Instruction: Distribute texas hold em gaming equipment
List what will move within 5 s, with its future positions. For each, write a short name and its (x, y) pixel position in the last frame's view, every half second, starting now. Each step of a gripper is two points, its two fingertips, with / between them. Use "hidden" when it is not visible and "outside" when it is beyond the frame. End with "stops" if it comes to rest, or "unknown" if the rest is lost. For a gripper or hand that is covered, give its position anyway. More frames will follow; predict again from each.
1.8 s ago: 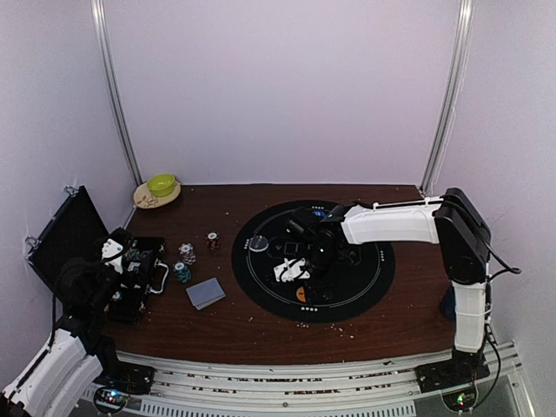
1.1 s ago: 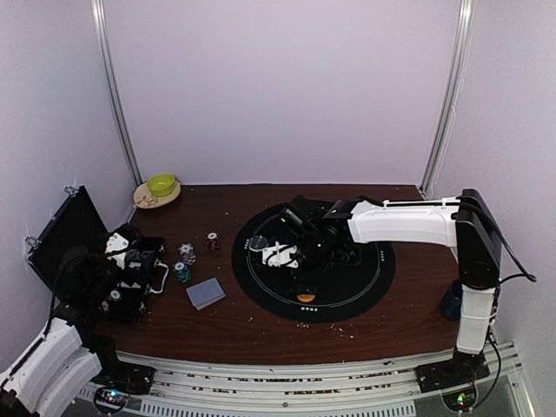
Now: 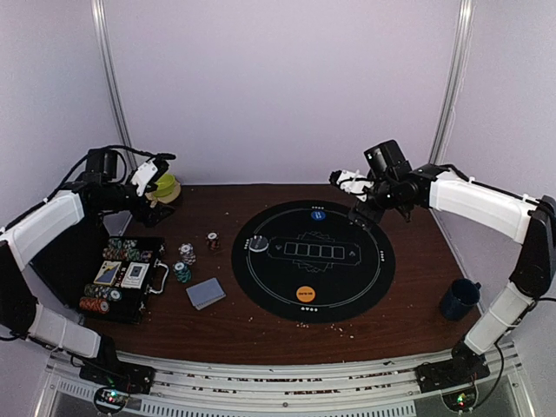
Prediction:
left gripper: (162, 222)/(174, 209) (181, 242)/(192, 233) (185, 254)/(197, 245) (184, 255)/(196, 247) (183, 256)/(195, 249) (182, 257)/(195, 251) (182, 254)/(193, 249) (182, 253)/(192, 248) (180, 245)/(189, 239) (208, 207)/(217, 202) (253, 203)/(262, 198)
right gripper: (349, 218)/(367, 229) (344, 234)/(362, 246) (335, 248)/(355, 259) (334, 250)/(354, 259) (334, 251)/(354, 260) (334, 252)/(354, 261) (333, 253)/(354, 262) (333, 254)/(355, 263) (333, 255)/(355, 263) (345, 243)/(365, 252) (361, 229)/(380, 242)

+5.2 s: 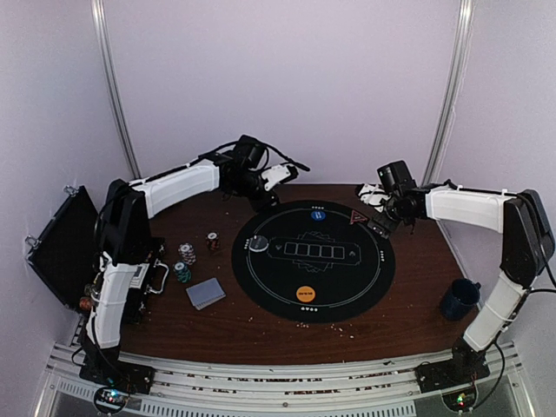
left gripper: (270, 208)/(279, 202) (292, 240)/(300, 233) (290, 248)/(300, 242) (292, 236)/(306, 227) (235, 207)/(251, 194) (192, 230)/(207, 216) (184, 229)/(200, 210) stops
right gripper: (367, 225)/(386, 238) (367, 225)/(385, 239) (364, 226)/(382, 240) (354, 219)/(371, 232) (299, 218)/(316, 230) (280, 239)/(297, 250) (286, 244)/(300, 254) (287, 243)/(300, 252) (289, 242)/(300, 250) stops

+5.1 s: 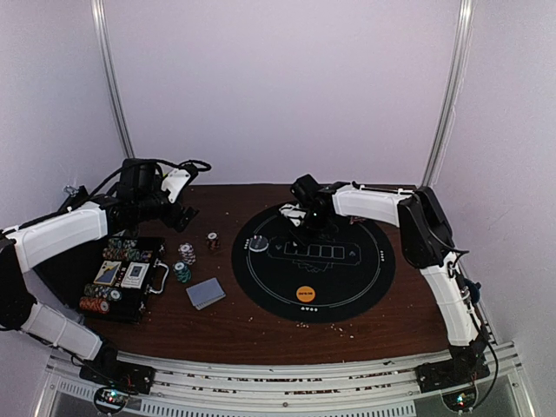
blue and white poker chips: (296, 243) (320, 226) hidden hidden hidden hidden hidden hidden hidden (345, 210) (345, 210)
red and black triangular marker: (358, 217) (358, 217) (358, 217) (358, 217) (358, 217) (358, 217) (358, 217) (358, 217) (360, 219) (366, 224) (370, 229)
right gripper: (292, 240)/(301, 247) (316, 222)/(324, 229) (327, 214)/(335, 221) (331, 210)/(340, 217) (336, 207)/(345, 214) (337, 207)/(346, 214) (338, 208)/(348, 216) (337, 207)/(351, 217) (340, 209)/(355, 221) (349, 214)/(364, 227) (347, 214)/(361, 227)

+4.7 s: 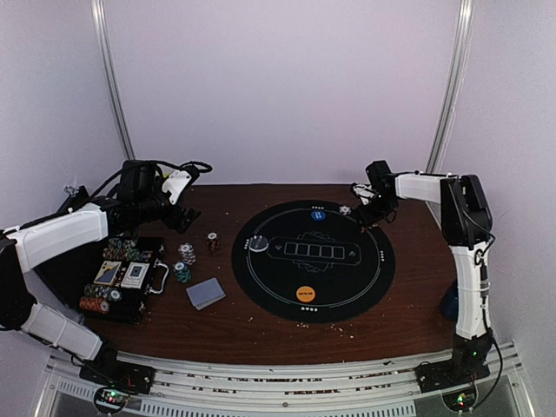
red and black triangular marker: (367, 226) (372, 231) (376, 236) stops
left gripper: (183, 231)/(201, 212) (181, 231)/(198, 212) (178, 232)/(194, 212) (170, 249)/(187, 232) (168, 264)/(185, 251) (181, 255)/(196, 245) (181, 255)/(196, 245) (181, 258)/(195, 249) stops
right gripper: (353, 216)/(367, 228) (344, 213)/(358, 226) (335, 210)/(349, 224) (308, 235)/(327, 248) (304, 246)/(324, 257) (306, 246)/(326, 256) (306, 241)/(326, 252) stops

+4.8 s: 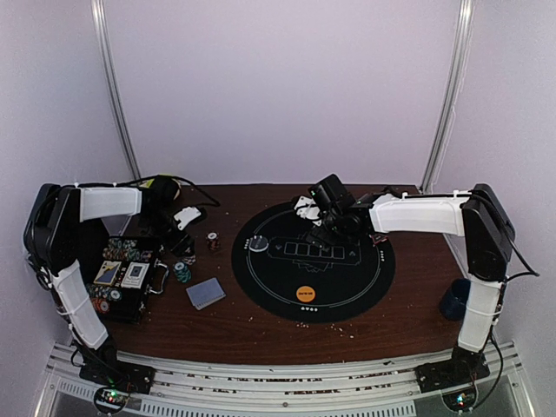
blue and white poker chips: (187, 251) (186, 250) (186, 249) (185, 247) (191, 234) (218, 231) (237, 237) (241, 251) (249, 265) (252, 269) (252, 269)
left gripper: (182, 255)/(193, 249) (181, 254)/(192, 249) (181, 254)/(192, 248) (180, 251)/(191, 246) (187, 239)/(197, 234) (214, 236)/(224, 231) (232, 242)/(242, 237) (237, 255)/(247, 250) (244, 269)/(255, 264) (247, 274)/(258, 268) (247, 274)/(259, 269)
right gripper: (307, 241)/(327, 252) (307, 241)/(327, 252) (307, 241)/(327, 252) (307, 241)/(327, 252) (308, 241)/(328, 252) (316, 234)/(335, 245) (322, 229)/(339, 241) stops

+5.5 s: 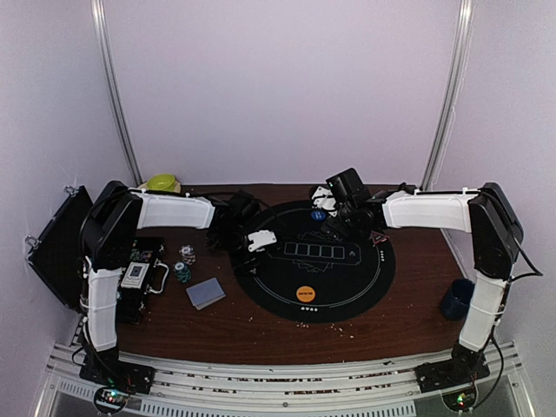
blue and white poker chips: (252, 270) (252, 270) (251, 270) (249, 269) (237, 258) stops
left gripper: (247, 275)/(259, 269) (247, 275)/(259, 269) (245, 274)/(258, 269) (243, 274)/(255, 268) (232, 263)/(244, 257) (232, 262)/(243, 256) (230, 262)/(245, 255) (211, 255)/(228, 246) (177, 239)/(192, 229) (174, 248)/(189, 238) (183, 259)/(198, 250)

